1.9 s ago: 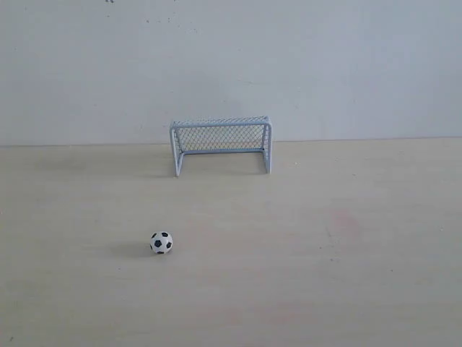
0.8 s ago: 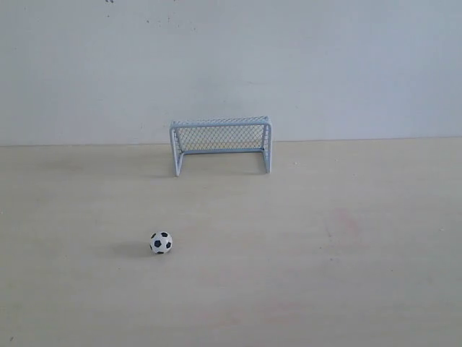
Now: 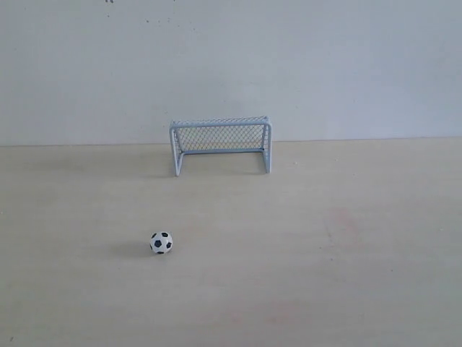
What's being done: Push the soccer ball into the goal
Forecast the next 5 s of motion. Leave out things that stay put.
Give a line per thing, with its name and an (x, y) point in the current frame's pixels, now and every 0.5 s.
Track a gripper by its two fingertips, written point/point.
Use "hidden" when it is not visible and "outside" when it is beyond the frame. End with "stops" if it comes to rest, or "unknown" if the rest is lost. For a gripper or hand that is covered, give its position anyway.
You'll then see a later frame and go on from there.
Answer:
black and white soccer ball: (161, 243) (161, 243) (161, 243) (161, 243) (161, 243) (166, 238) (208, 198) (247, 168) (281, 205) (321, 251) (367, 318)
robot's left gripper: outside (60, 187)/(58, 190) (106, 262)/(104, 264) (144, 263)/(142, 266) (148, 255)/(146, 258) (145, 269)/(143, 272) (143, 273)/(141, 275) (174, 102)/(174, 105) (113, 172)/(112, 175) (117, 148)/(117, 153) outside

